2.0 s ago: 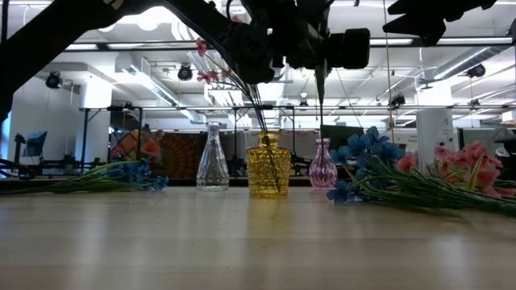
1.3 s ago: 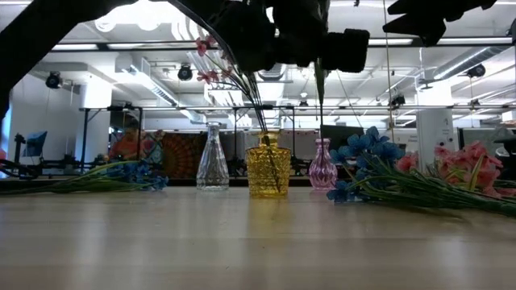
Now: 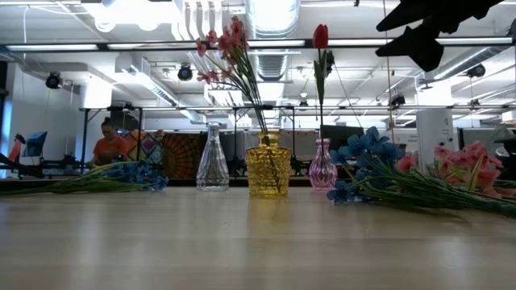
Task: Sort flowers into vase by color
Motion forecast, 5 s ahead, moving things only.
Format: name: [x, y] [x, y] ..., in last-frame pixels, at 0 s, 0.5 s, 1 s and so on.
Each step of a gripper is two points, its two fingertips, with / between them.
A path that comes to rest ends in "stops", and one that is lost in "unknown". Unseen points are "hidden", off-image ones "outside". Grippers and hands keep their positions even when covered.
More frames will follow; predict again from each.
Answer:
blue flower bunch: [395, 177] [395, 177] [395, 177] [395, 177] [395, 177] [392, 178] [376, 140] [367, 81] [367, 26] [331, 4] [272, 3]
long pink flower bunch: [460, 184] [460, 184] [460, 184] [460, 184] [460, 184] [452, 187] [427, 184] [416, 183] [421, 186] stops
pink tulip: [447, 182] [447, 182] [447, 182] [447, 182] [447, 182] [446, 184] [431, 180] [423, 179] [426, 181] stops
red tulip: hidden hidden hidden hidden hidden [435, 195] [428, 193] [423, 193] stops
robot's left gripper: outside outside [122, 21]/[118, 16] [106, 32]/[98, 26] [121, 11]/[117, 4] [129, 18]/[126, 5] [130, 23]/[127, 10] [141, 24]/[140, 8] outside outside outside
robot's right gripper: [378, 31]/[377, 52] [374, 32]/[377, 60] [396, 69]/[412, 87] [414, 123]/[433, 132] [407, 190]/[429, 185] [402, 202]/[419, 198] [400, 168]/[403, 169] [384, 63]/[385, 64] [358, 7]/[358, 8] outside outside

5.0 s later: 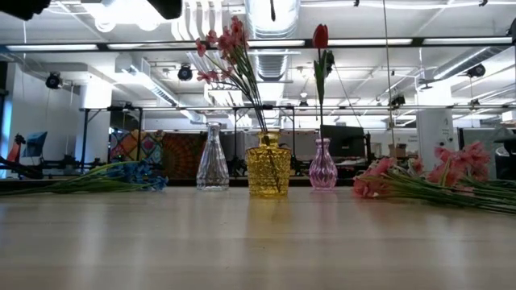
blue flower bunch: [272, 3] [249, 5] [250, 5] hidden hidden [175, 8] [172, 12] [168, 19] [174, 28] [183, 39] [189, 47]
robot's left gripper: outside outside outside outside [177, 7]/[177, 7] [186, 33]/[186, 33] [195, 41]/[195, 41] [181, 49]/[181, 49] [186, 54]/[186, 54] [200, 66]/[200, 66] [204, 76]/[204, 76]

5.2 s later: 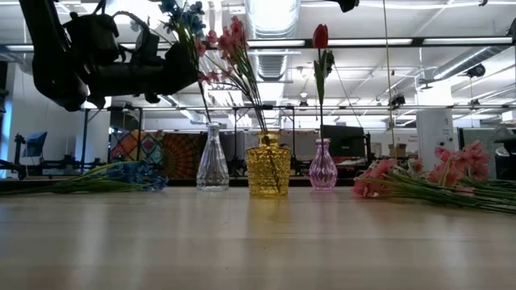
blue flower bunch: [190, 49] [190, 50] [198, 53] [195, 54] [194, 59] [192, 63] [189, 70] [195, 82] [201, 93] [207, 97] [206, 97]
robot's left gripper: [204, 76]/[204, 76] [204, 77]/[204, 77] [209, 80]/[209, 80] [209, 86]/[211, 85] [209, 90]/[211, 89] [209, 93]/[212, 91] [207, 97]/[215, 94] [203, 99]/[212, 95] [197, 94]/[207, 91] [189, 98]/[198, 95] [178, 96]/[186, 89]
robot's right gripper: outside outside outside outside outside outside outside outside outside outside [308, 10]/[312, 26]

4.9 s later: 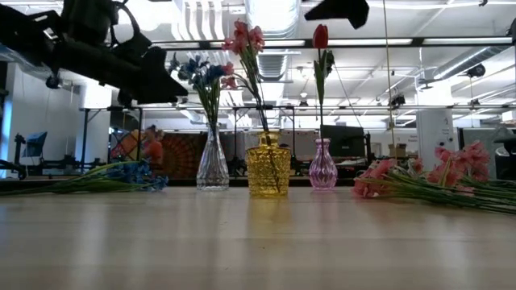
long pink flower bunch: [423, 187] [423, 187] [423, 187] [423, 187] [423, 187] [423, 187] [415, 187] [393, 151] [360, 90] [326, 51] [289, 34]
pink tulip: [427, 182] [427, 182] [427, 182] [427, 182] [427, 182] [427, 182] [421, 183] [400, 164] [358, 166] [326, 194] [326, 194]
red tulip: [421, 193] [421, 193] [421, 193] [421, 193] [421, 193] [421, 193] [419, 193] [424, 192] [439, 190] [450, 188] [450, 188]
robot's left gripper: [178, 100]/[187, 95] [180, 65]/[183, 53] [182, 44]/[183, 30] [181, 28]/[180, 10] stops
robot's right gripper: [304, 1]/[307, 18] [346, 54]/[353, 69] [394, 97]/[408, 111] [432, 152]/[453, 156] [420, 192]/[440, 187] [419, 199]/[432, 195] [421, 198]/[426, 197] [407, 168]/[408, 168] [321, 51]/[322, 53] [289, 2]/[290, 5] outside

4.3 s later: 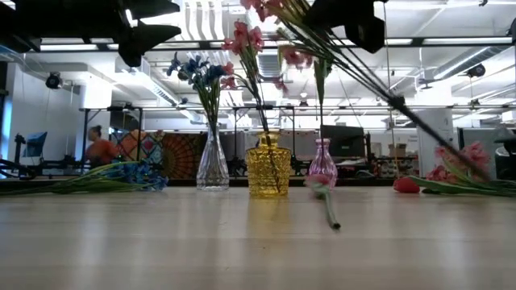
long pink flower bunch: [340, 58] [304, 41] [268, 23] [258, 19] [265, 24] [272, 28] [268, 33] [264, 39] [266, 43] [268, 47] [268, 51]
robot's right gripper: [305, 26]/[306, 28] outside outside outside outside outside outside outside outside outside/[269, 1] [270, 11]/[271, 12]

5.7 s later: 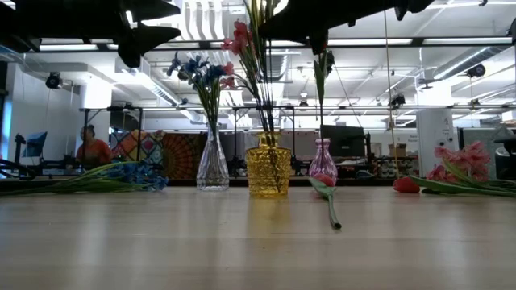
long pink flower bunch: [263, 63] [263, 64] [253, 68] [249, 68] stops
robot's left gripper: [181, 30]/[180, 12] [181, 30]/[180, 12] [181, 30]/[180, 12] [181, 31]/[180, 13] [173, 4]/outside [123, 57]/[126, 38] [57, 112]/[58, 109] [65, 143]/[73, 151] [76, 173]/[86, 182] [78, 176]/[88, 185] [72, 184]/[79, 190]
robot's right gripper: [262, 32]/[263, 33] [262, 33]/[263, 35] [260, 32]/[266, 40] [268, 34]/[274, 45] [288, 10]/[292, 24] outside/[307, 14] outside/[309, 11] outside/[311, 5] stops

